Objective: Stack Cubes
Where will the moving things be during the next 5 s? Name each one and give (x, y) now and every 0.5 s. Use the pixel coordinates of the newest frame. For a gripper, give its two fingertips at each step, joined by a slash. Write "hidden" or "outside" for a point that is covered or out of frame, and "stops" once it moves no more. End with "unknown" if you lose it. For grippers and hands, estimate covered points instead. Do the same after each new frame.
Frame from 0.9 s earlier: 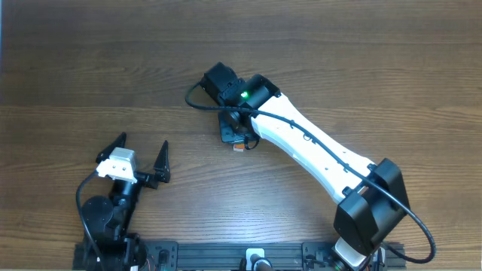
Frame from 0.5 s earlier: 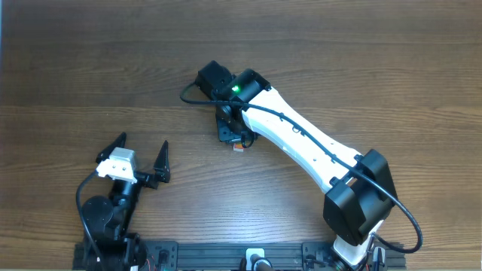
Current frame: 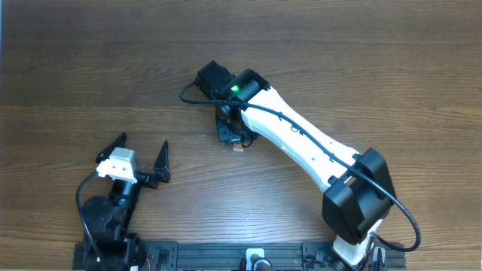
right gripper: (233, 135)/(247, 135) (233, 135)/(247, 135) (231, 136)/(249, 135) (214, 142)/(265, 137) (274, 74)/(327, 81) (337, 88)/(390, 93) (343, 115)/(393, 119) (338, 131)/(385, 135) stops

